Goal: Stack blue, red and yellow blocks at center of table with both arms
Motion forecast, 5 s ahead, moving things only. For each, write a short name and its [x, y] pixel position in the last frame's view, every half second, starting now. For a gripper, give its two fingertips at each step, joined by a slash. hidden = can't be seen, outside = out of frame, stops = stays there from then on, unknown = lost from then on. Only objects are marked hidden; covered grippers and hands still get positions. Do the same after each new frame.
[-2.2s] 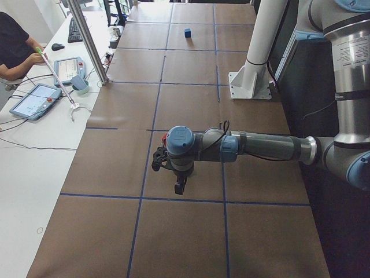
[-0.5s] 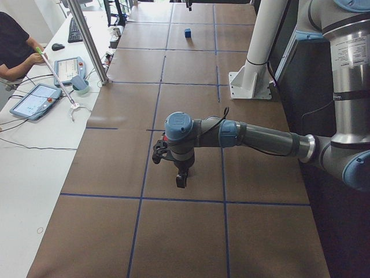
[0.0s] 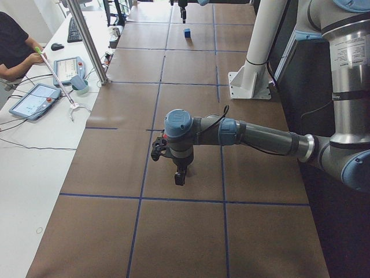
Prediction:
blue block: [187, 33] [187, 33] [187, 33] [186, 35] [183, 45] [180, 55] [181, 73] [182, 77] [183, 80] stops
robot's left gripper: [183, 183]/[188, 163] [181, 181]/[187, 162] [180, 179]/[185, 160] [179, 179]/[185, 160] [179, 179]/[185, 160] [179, 179]/[185, 160] [178, 179]/[185, 160] [179, 177]/[185, 158] stops
robot's right gripper: [184, 24]/[182, 18] [187, 30]/[185, 25] [189, 33]/[187, 28] [187, 34]/[186, 31] [180, 35]/[180, 32] [180, 56]/[182, 53] [180, 74]/[182, 70] [181, 80]/[183, 76] [182, 81]/[184, 77] [184, 83]/[184, 78] [181, 81]/[182, 73]

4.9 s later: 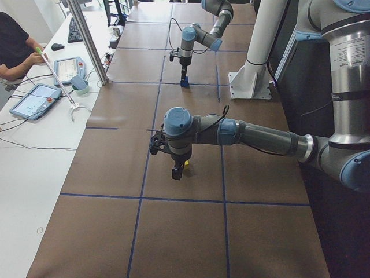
red block: hidden hidden [168, 140] [168, 140] [168, 141] [168, 140] [169, 138] [169, 131] [173, 102] [177, 76] [180, 75]
robot's left gripper: [179, 176]/[186, 157] [177, 161]/[183, 144] [170, 143]/[177, 129] [166, 142]/[177, 132] [165, 146]/[176, 136] [166, 145]/[176, 134] [166, 143]/[173, 135] [166, 136]/[170, 129] [164, 106]/[166, 99] [178, 80]/[179, 74] [187, 76]/[188, 71]
robot's right gripper: [182, 82]/[183, 75] [177, 61]/[178, 56] [182, 48]/[182, 43] [183, 47]/[184, 42] [183, 47]/[184, 42] [183, 47]/[184, 42] [183, 47]/[184, 42] [184, 45]/[185, 41] [187, 37]/[188, 32] [188, 30]/[188, 24] [189, 28]/[189, 23]

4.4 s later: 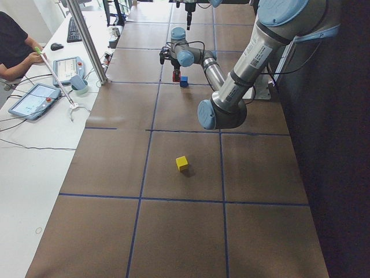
red block: [176, 76] [180, 76] [183, 75] stops
robot's left gripper: [176, 82]/[177, 76] [187, 76]/[187, 71] [185, 77]/[187, 72] [184, 77]/[186, 73] [184, 78]/[185, 73] [184, 78]/[185, 74] [183, 78]/[185, 74] [183, 79]/[185, 74] [184, 79]/[185, 74] [183, 79]/[185, 72] [181, 71]/[183, 61]

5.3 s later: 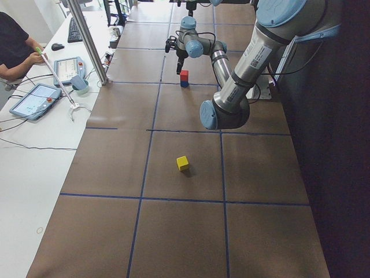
yellow block: [183, 163] [183, 163] [183, 163] [183, 163] [183, 163] [183, 163] [183, 163] [179, 145] [176, 123] [172, 102] [175, 89]
robot's left gripper: [178, 74]/[181, 64] [173, 99]/[180, 89] [169, 139]/[178, 127] [179, 157]/[178, 143] [183, 170]/[178, 155] [186, 167]/[181, 152] [184, 169]/[179, 154] [184, 168]/[180, 158] [180, 154]/[178, 145] [170, 110]/[170, 102] [177, 78]/[177, 72]
robot's right gripper: [189, 28]/[189, 23] [189, 28]/[189, 23] [189, 27]/[189, 22] [189, 27]/[189, 22] [189, 26]/[189, 21] [189, 26]/[189, 21] [190, 25]/[190, 20] [190, 25]/[190, 20] [189, 24]/[189, 19] [185, 19]/[185, 14] [184, 13]/[183, 8]

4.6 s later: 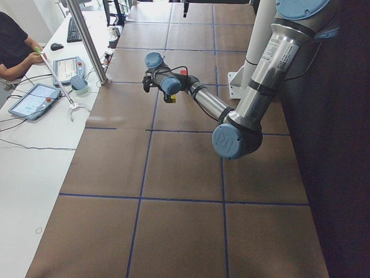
yellow block: [171, 97] [176, 86] [181, 75] [185, 67] [184, 68] [184, 69] [184, 69] [184, 69] [184, 69] hidden hidden
robot's left gripper: [171, 102]/[171, 94] [177, 75]/[178, 68] [183, 70]/[183, 65] [184, 72]/[184, 66] [183, 72]/[183, 67] [183, 74]/[183, 68] [183, 73]/[183, 68] [183, 74]/[184, 67] [183, 71]/[184, 62] [181, 73]/[183, 63] [179, 94]/[184, 82]
robot's right gripper: [184, 17]/[184, 12] [184, 12]/[183, 7] [184, 10]/[183, 5] [185, 11]/[184, 5] [185, 11]/[184, 6] [185, 11]/[184, 6] [184, 11]/[184, 6] [184, 11]/[183, 6] [184, 11]/[183, 6] [184, 10]/[183, 5] [183, 5]/[182, 0]

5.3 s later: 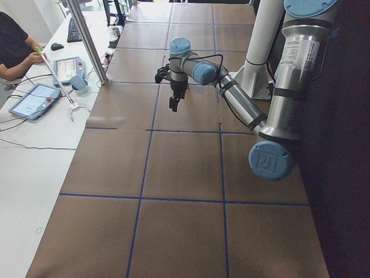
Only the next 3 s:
robot's left gripper: [175, 113]/[182, 101] [167, 161]/[177, 145] [174, 194]/[179, 174] [176, 199]/[181, 178] stops
robot's right gripper: [184, 1]/outside outside outside [190, 1]/outside stops

